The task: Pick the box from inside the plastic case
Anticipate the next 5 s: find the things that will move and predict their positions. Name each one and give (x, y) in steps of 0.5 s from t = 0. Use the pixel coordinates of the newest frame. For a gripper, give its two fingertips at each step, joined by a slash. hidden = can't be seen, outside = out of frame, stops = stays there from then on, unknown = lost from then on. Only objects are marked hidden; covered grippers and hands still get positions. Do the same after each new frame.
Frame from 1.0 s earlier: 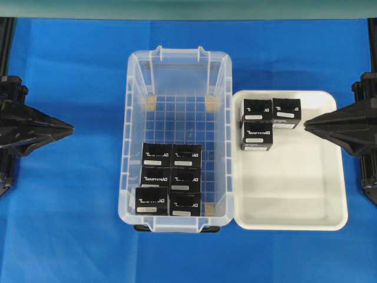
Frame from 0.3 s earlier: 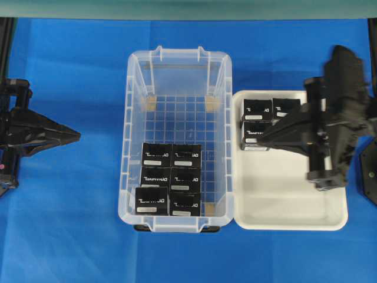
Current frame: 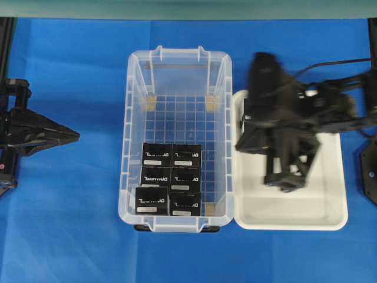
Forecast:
black box with white label: (151, 201) (151, 201) (151, 201) (151, 201) (151, 201) (152, 200) (153, 193) (161, 176) (198, 160) (236, 143) (284, 133)
robot's right gripper: (238, 150)/(238, 150) (188, 159)/(188, 157) (167, 183)/(167, 159) (150, 199)/(152, 161) (145, 222)/(146, 184) (147, 223)/(146, 186) (151, 208)/(150, 171) (150, 202)/(149, 171) (148, 188)/(147, 161) (189, 137)/(185, 106) (284, 150)/(279, 120)

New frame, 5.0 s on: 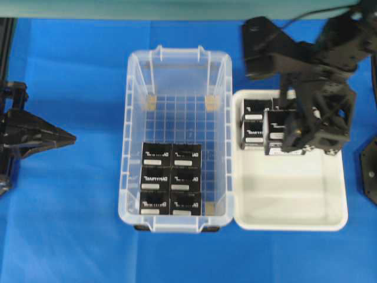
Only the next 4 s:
black box with white label: (283, 133) (307, 139) (300, 140) (293, 139) (287, 139) stops
robot's right gripper: (283, 150)/(278, 120) (306, 156)/(305, 128) (296, 156)/(295, 131) (285, 157)/(285, 133) (282, 157)/(282, 133) (280, 157)/(281, 127) (276, 150)/(277, 113) (299, 128)/(304, 84) (327, 148)/(323, 97)

